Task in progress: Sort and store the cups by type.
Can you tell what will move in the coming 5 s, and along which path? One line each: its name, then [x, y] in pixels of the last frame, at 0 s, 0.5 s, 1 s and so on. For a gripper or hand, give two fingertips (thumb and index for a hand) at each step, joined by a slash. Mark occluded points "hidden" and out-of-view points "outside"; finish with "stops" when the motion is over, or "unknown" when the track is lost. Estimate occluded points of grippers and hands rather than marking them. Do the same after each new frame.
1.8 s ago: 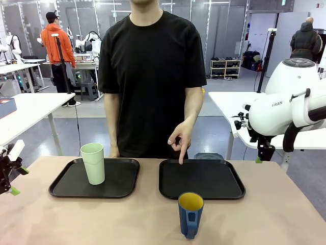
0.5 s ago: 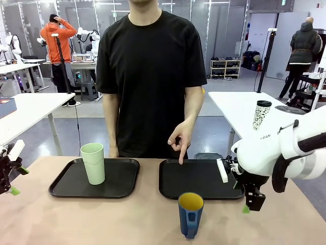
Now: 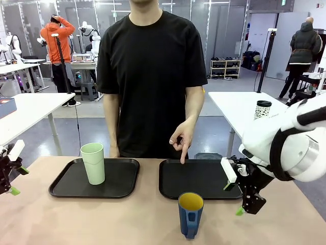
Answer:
robot's right gripper: [226, 192]/[236, 214] [219, 188]/[227, 210] [214, 188]/[223, 209] [211, 185]/[220, 205] [211, 184]/[220, 204] [210, 185]/[219, 205] [200, 193]/[212, 211] [196, 199]/[209, 218] [194, 206]/[207, 224] [191, 210]/[205, 229] [188, 209]/[201, 229]

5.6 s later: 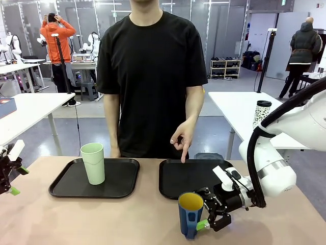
blue mug with yellow interior: [191, 214] [191, 215] [191, 215] [190, 214] [191, 207] [197, 193] [203, 180] [212, 163] [215, 153] [214, 154] [210, 156]
hand on the right: [172, 142]/[183, 162] [172, 142]/[184, 163] [172, 142]/[183, 162] [172, 142]/[177, 156] [174, 144]/[174, 154] [179, 151]/[180, 160] [183, 157]/[186, 166] [184, 160]/[187, 169] stops
robot's right gripper: [184, 206]/[195, 226] [183, 210]/[194, 230] [182, 210]/[192, 230] [180, 208]/[185, 221] [180, 209]/[184, 220] [181, 201]/[187, 216] [190, 180]/[195, 195] [207, 157]/[210, 170] [208, 149]/[210, 160] [208, 150]/[210, 161] [206, 154]/[208, 164]

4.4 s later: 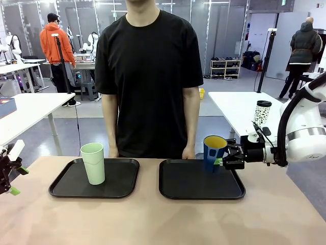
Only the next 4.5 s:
blue mug with yellow interior: [214, 153] [211, 156] [208, 159] [205, 163] [202, 166] stops
robot's right gripper: [208, 150]/[210, 161] [207, 153]/[208, 164] [202, 155]/[204, 164] [199, 160]/[201, 168] [197, 163]/[199, 171] [198, 163]/[201, 173] [201, 163]/[203, 173] [209, 164]/[212, 173] [230, 163]/[231, 174] [235, 166]/[231, 177]

